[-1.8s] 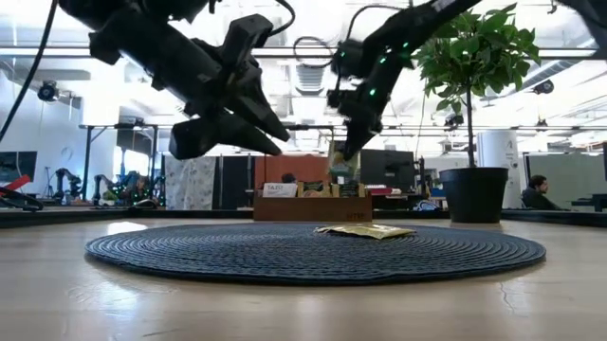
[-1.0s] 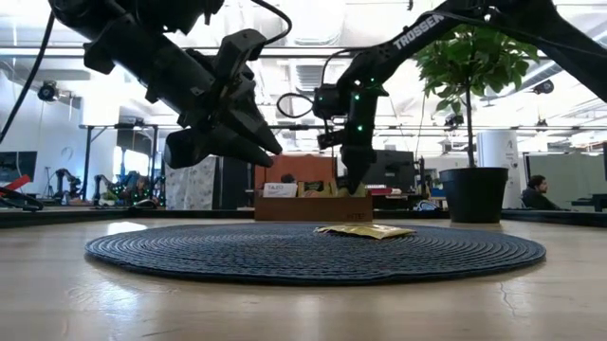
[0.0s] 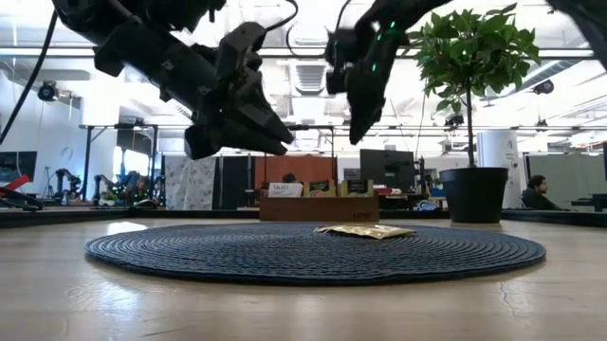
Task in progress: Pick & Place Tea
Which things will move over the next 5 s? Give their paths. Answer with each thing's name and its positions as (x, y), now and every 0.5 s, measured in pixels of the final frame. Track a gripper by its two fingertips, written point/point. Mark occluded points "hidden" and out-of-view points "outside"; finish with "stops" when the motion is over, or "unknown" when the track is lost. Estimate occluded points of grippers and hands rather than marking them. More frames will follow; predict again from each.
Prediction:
yellow-green tea packet: (373, 231) (373, 231) (373, 231) (380, 230) (377, 224) (350, 209) (323, 233) (323, 233) (316, 217) (313, 218) (311, 219)
yellow-green tea packet: (347, 229) (347, 229) (347, 229) (351, 230) (348, 230) (345, 229) (346, 229) (348, 229) (370, 230) (367, 230) (364, 229)
robot's left gripper: (284, 150)/(291, 141) (310, 192)/(315, 182) (348, 223)/(357, 213) (351, 237)/(360, 228) (346, 236)/(355, 228) (329, 209)/(337, 200) (270, 205)/(277, 199) (278, 228)/(288, 220) (300, 222)/(310, 213) (290, 217)/(300, 209) (287, 217)/(296, 207)
robot's right gripper: (350, 144)/(351, 147) (390, 173)/(390, 181) (379, 208)/(387, 218) (367, 191)/(373, 203) (378, 219)/(386, 228) (358, 166)/(361, 178) (338, 182)/(340, 189) (343, 219)/(347, 226) (340, 242)/(343, 246) stops

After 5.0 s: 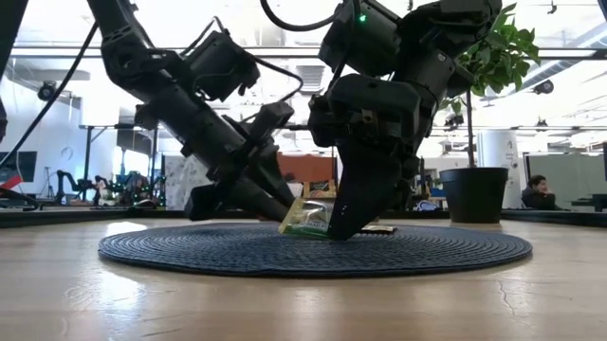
yellow-green tea packet: (311, 219) (311, 219) (311, 219) (311, 216) (314, 217) (325, 172) (339, 167) (353, 174) (358, 184) (358, 194) (357, 201)
robot's left gripper: (287, 217)/(296, 207) (293, 199)/(301, 186) (293, 201)/(300, 188) (308, 209)/(315, 197) (318, 196)/(318, 196) (317, 178)/(317, 178) (335, 131)/(335, 131) (359, 160)/(359, 160) (356, 171)/(356, 171) (356, 178)/(356, 178) (350, 193)/(352, 191)
robot's right gripper: (336, 242)/(339, 246) (336, 242)/(338, 246) (336, 242)/(338, 246) (336, 242)/(338, 246) (336, 241)/(338, 245) (380, 160)/(381, 164) (386, 89)/(389, 93) (392, 102)/(396, 105) stops

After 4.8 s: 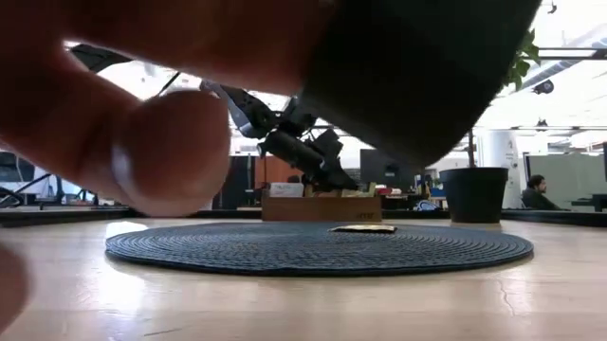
yellow-green tea packet: (364, 229) (364, 229) (364, 229) (363, 229) (361, 227) (356, 226) (353, 219) (352, 195) (359, 104) (365, 12) hidden
round dark woven placemat: (320, 248) (320, 248) (320, 248) (318, 248) (314, 248) (305, 247) (300, 247) stops
robot's left gripper: (354, 187)/(354, 186) (343, 183)/(347, 179) (343, 132)/(345, 127) (329, 183)/(331, 177) (321, 206)/(325, 202) (328, 224)/(335, 217) (349, 209)/(354, 199) (340, 194)/(340, 194) (324, 74)/(324, 74) (345, 8)/(345, 9) outside
robot's right gripper: (393, 105)/(397, 109) (394, 107)/(399, 110) (410, 149)/(415, 154) (383, 218)/(388, 222) (385, 229)/(391, 232) (380, 233)/(385, 236) (377, 232)/(382, 235) (364, 163)/(369, 168) (384, 85)/(387, 93) (389, 15)/(388, 29) outside/(383, 35)

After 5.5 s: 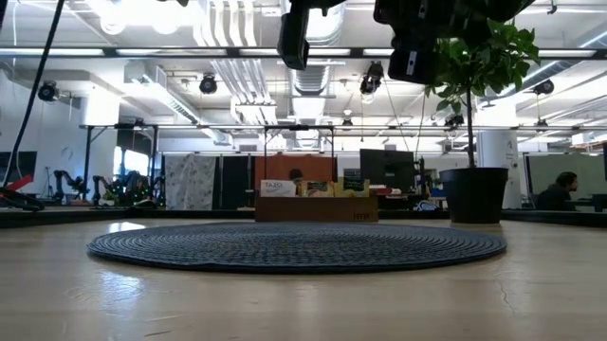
yellow-green tea packet: hidden hidden hidden (415, 2) (378, 42) (355, 58) (342, 44) (335, 30) (336, 30) (335, 45) (331, 70)
robot's left gripper: outside outside outside outside (347, 34)/(353, 43) (315, 76)/(326, 66) (300, 59)/(306, 41) (300, 50)/(303, 32) (321, 42)/(323, 23) (322, 34)/(322, 33) (315, 77)/(315, 77)
robot's right gripper: outside/(383, 8) outside/(386, 4) outside outside (350, 34)/(350, 34) (332, 47)/(332, 47) (333, 47)/(333, 47) (325, 20)/(325, 20) (325, 18)/(325, 18) (327, 27)/(327, 27) (343, 39)/(345, 54)

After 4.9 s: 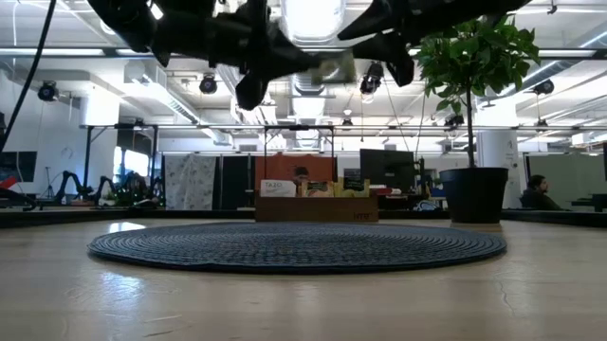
yellow-green tea packet: (332, 67) (330, 79) (327, 91) (325, 95) (326, 92) (335, 123) (345, 155) (351, 177) (352, 185) (354, 194) (355, 197)
robot's left gripper: (319, 61)/(319, 61) (319, 73)/(319, 73) (316, 82)/(316, 82) (314, 87)/(314, 87) (315, 85)/(315, 85) (303, 100)/(308, 96) (285, 126)/(292, 122) (261, 132)/(268, 126) (246, 141)/(252, 135) stops
robot's right gripper: (336, 39)/(338, 52) (356, 57)/(359, 71) (336, 68)/(335, 80) (328, 72)/(327, 77) (332, 85)/(332, 86) (334, 95)/(334, 95) (349, 141)/(349, 141) (354, 170)/(354, 170) (356, 179)/(356, 179) (361, 182)/(361, 182) (360, 191)/(360, 191)

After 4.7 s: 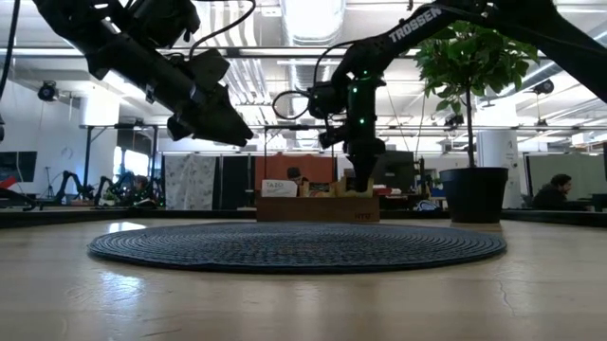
robot's left gripper: (245, 142)/(251, 136) (245, 142)/(252, 136) (245, 142)/(252, 136) (245, 142)/(252, 136) (245, 142)/(253, 134) (259, 106)/(265, 91) (257, 110)/(264, 94) stops
robot's right gripper: (360, 190)/(360, 190) (359, 191)/(359, 191) (359, 192)/(359, 190) (346, 154)/(346, 150) (327, 51)/(333, 58) outside (497, 18)/(495, 39) (507, 27)/(496, 51) (506, 5)/(490, 30) outside/(482, 20) (514, 4)/(493, 25)

